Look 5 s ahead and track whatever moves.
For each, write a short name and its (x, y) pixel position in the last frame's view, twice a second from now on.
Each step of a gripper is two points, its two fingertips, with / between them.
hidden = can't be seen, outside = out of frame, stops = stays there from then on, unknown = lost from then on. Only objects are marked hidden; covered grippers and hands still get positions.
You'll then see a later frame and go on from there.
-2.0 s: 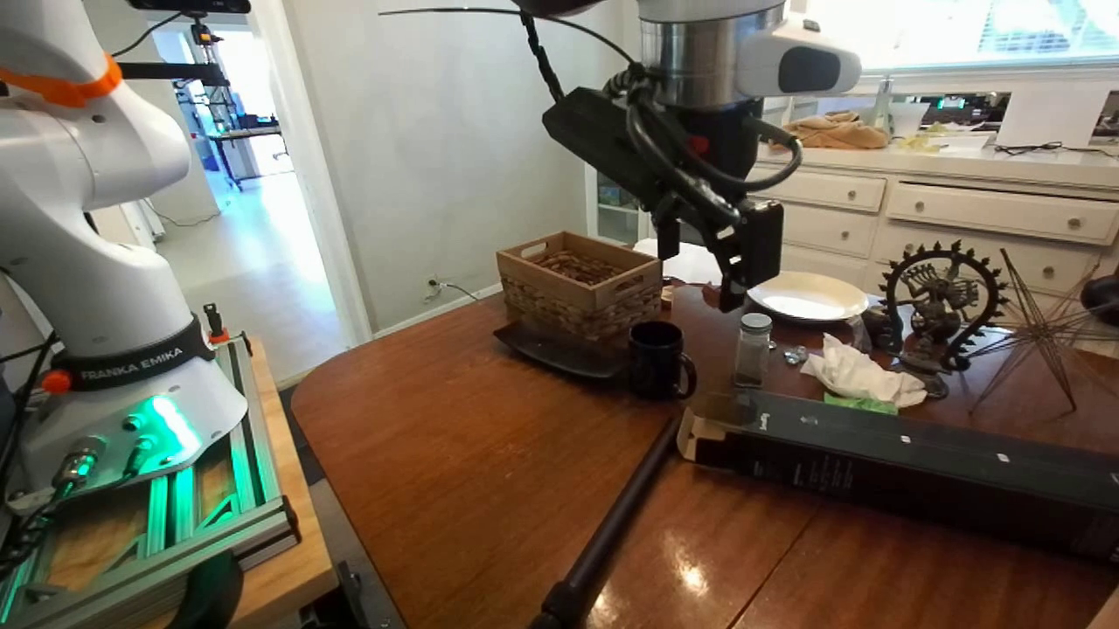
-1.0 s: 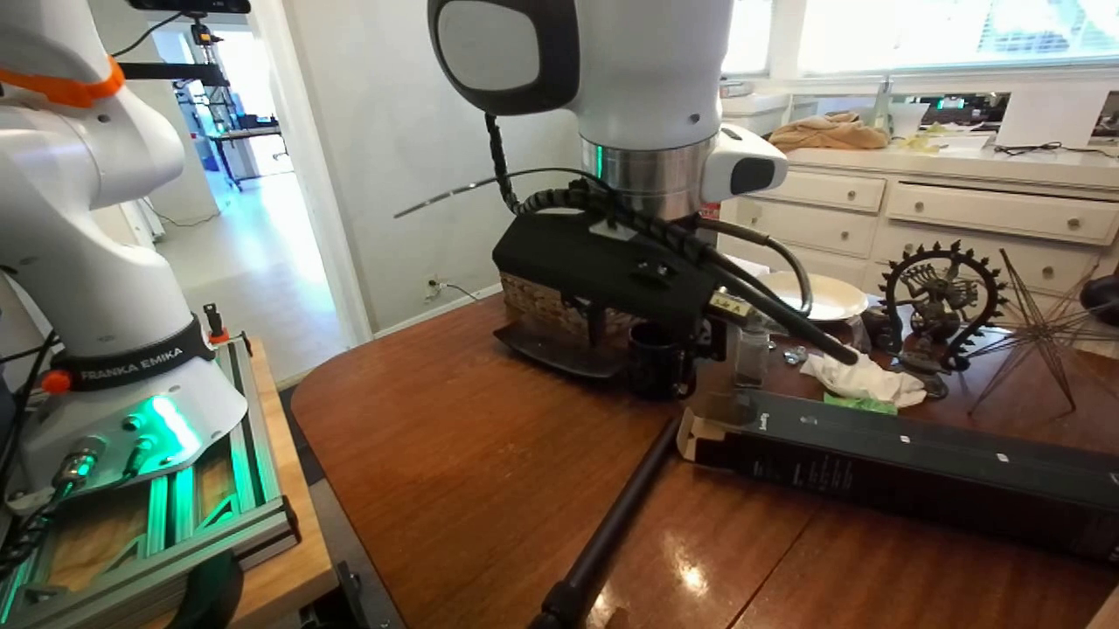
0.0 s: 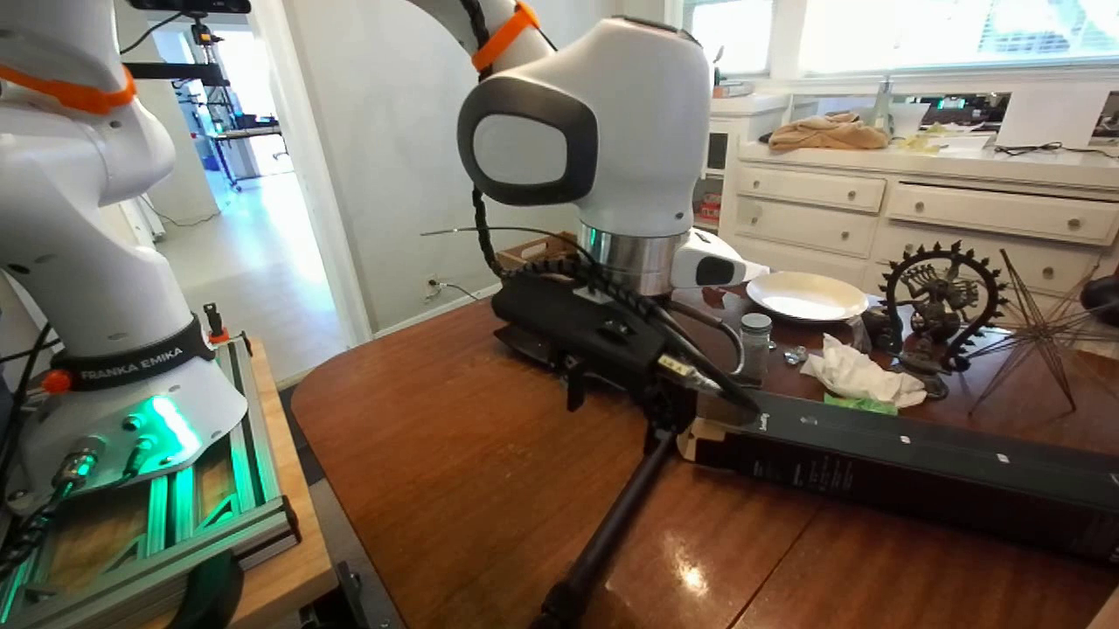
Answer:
long black cardboard box: (909, 468) (909, 468) (909, 468) (909, 468) (909, 468) (909, 468) (909, 468) (909, 468) (916, 470) (935, 474) (939, 474)
gripper: (648, 449)/(577, 410) (641, 473)/(565, 436) (647, 492)/(572, 460) (649, 507)/(574, 478) (655, 529)/(579, 499) (656, 525)/(582, 496) (657, 520)/(585, 491) (634, 558)/(573, 522) (617, 552)/(594, 538) (636, 538)/(615, 526) (647, 508)/(625, 497)

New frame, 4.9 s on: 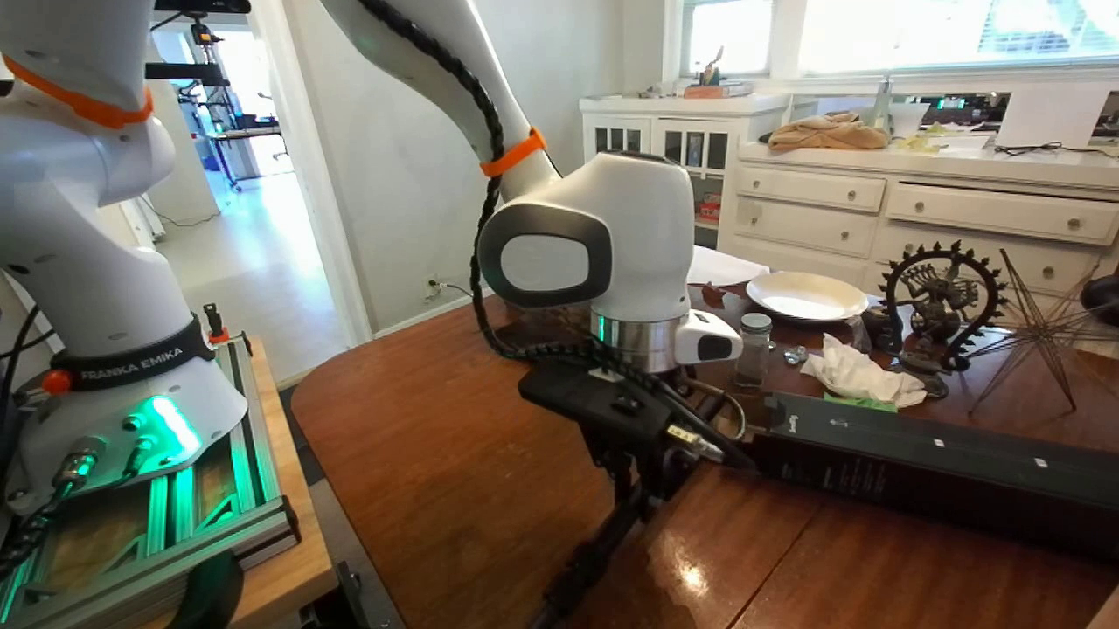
black telescopic pole: (601, 547) (588, 518) (583, 495) (591, 483) (611, 468) (642, 452) (672, 439) (701, 433) (728, 427) (748, 424) (752, 421)
gripper: (646, 518)/(624, 506) (646, 487)/(626, 473) (678, 464)/(661, 449) (687, 465)/(671, 449) (699, 451)/(687, 435) (718, 445)/(706, 430) (756, 438)/(744, 424) (785, 437)/(775, 422) (791, 445)/(780, 430) (807, 446)/(798, 430) (790, 430)/(783, 415)

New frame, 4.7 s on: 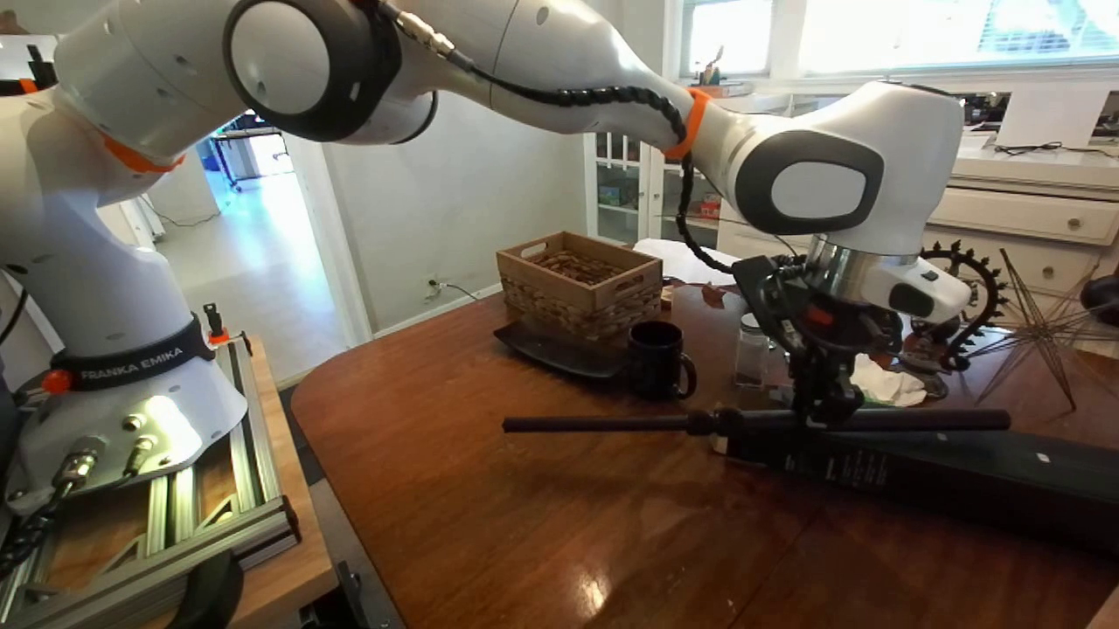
black telescopic pole: (755, 423) (750, 420) (745, 418) (749, 496) (752, 543) hidden hidden hidden hidden hidden hidden
gripper: (806, 441)/(798, 426) (786, 429)/(779, 414) (786, 432)/(779, 416) (800, 435)/(782, 396) (805, 432)/(785, 386) (817, 431)/(812, 387) (820, 431)/(824, 390) (823, 445)/(836, 405) (824, 551)/(835, 489) outside/(798, 572) outside

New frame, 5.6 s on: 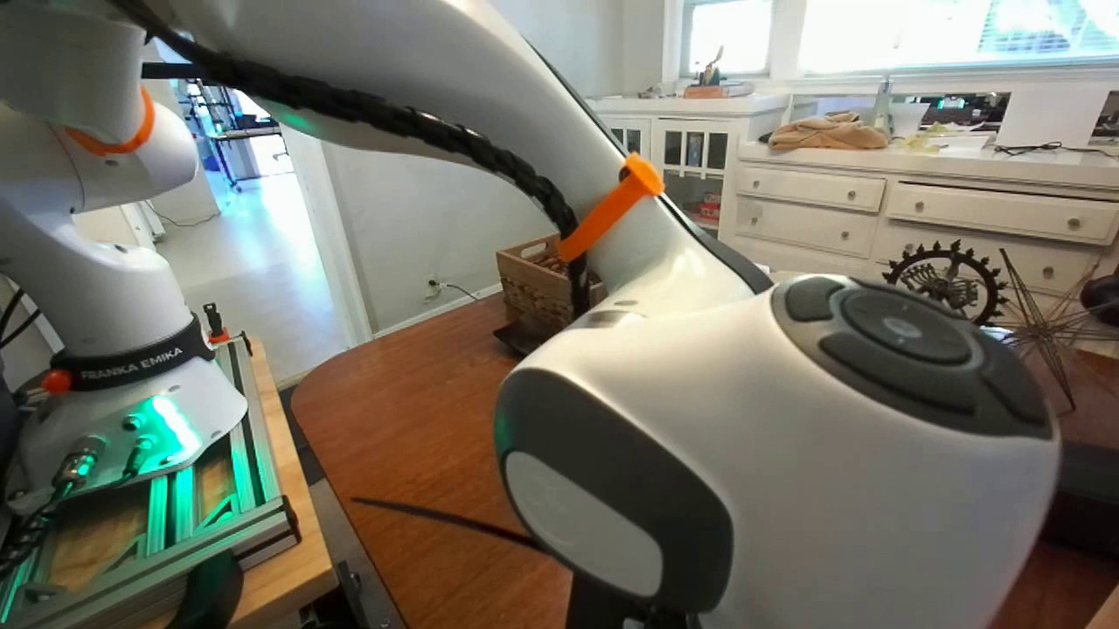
black telescopic pole: hidden hidden hidden hidden (830, 530) (861, 479) (883, 442) (886, 448) (891, 439) (896, 437) (901, 431)
gripper: outside outside outside outside (808, 530)/(798, 497) (856, 468)/(847, 441) (870, 451)/(861, 425) (878, 460)/(869, 434) (890, 447)/(880, 422) (901, 440)/(891, 415) (904, 446)/(894, 420)

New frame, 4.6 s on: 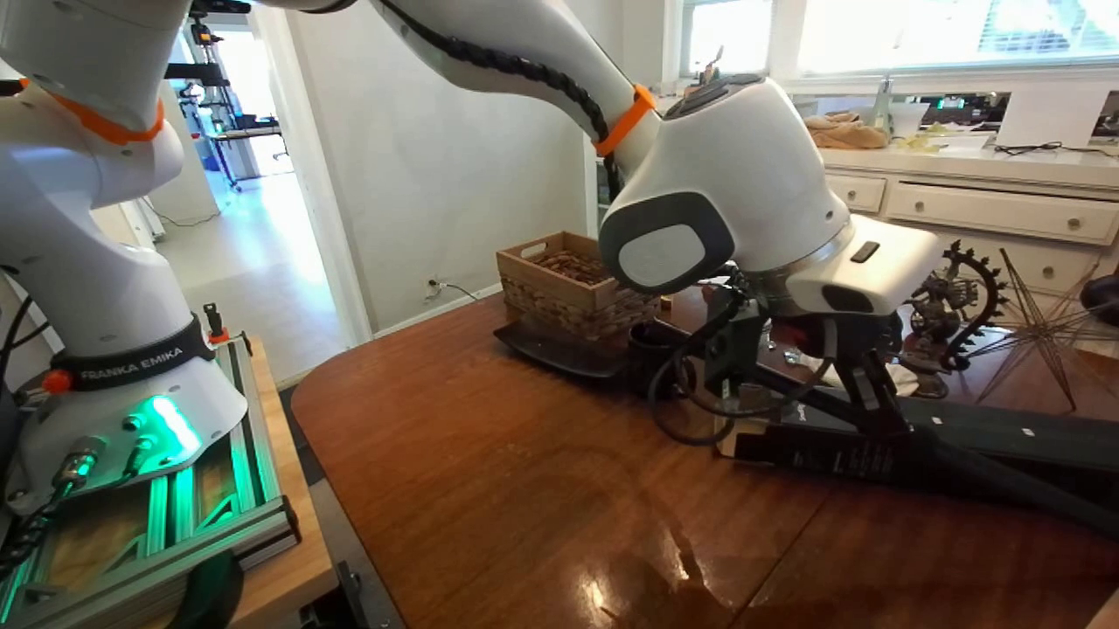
black telescopic pole: (897, 437) (902, 429) (908, 421) (913, 414) (914, 407) (919, 408) (924, 412) (927, 413) stops
gripper: (901, 443)/(890, 417) (905, 446)/(894, 420) (905, 426)/(894, 401) (896, 415)/(883, 393) (898, 406)/(885, 385) (908, 411)/(893, 390) (917, 420)/(902, 399) (916, 423)/(901, 402) (915, 419)/(903, 398) (913, 412)/(902, 391) (913, 409)/(903, 389)

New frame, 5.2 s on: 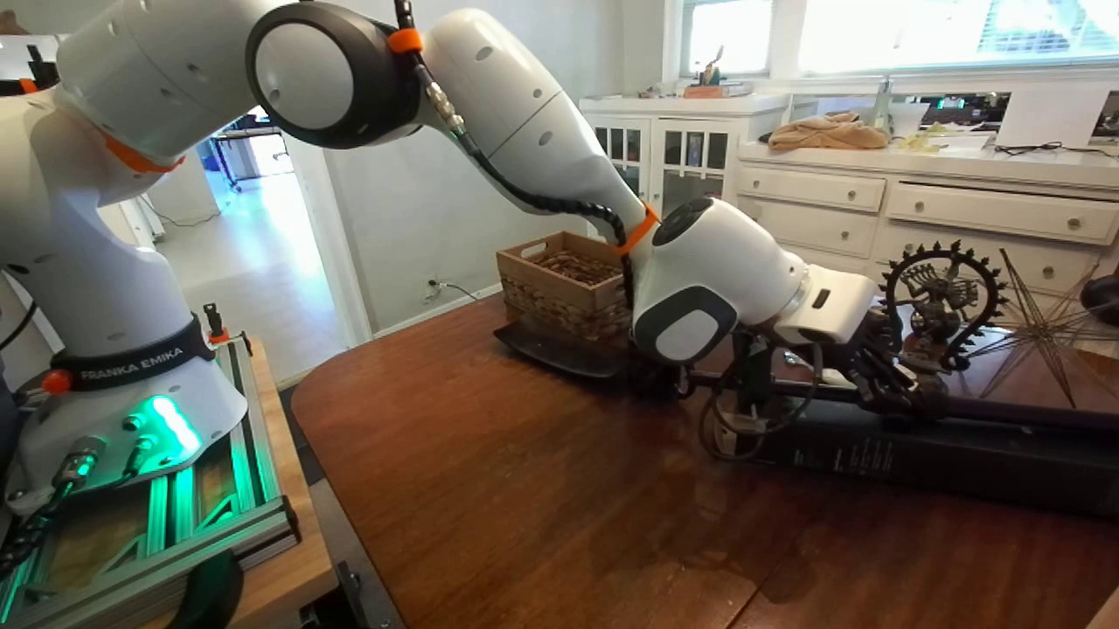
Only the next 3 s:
gripper: (914, 410)/(904, 389) (921, 415)/(905, 381) (922, 420)/(896, 366) (926, 415)/(899, 361) (932, 411)/(904, 358) (884, 394)/(862, 343) (780, 372)/(765, 325)

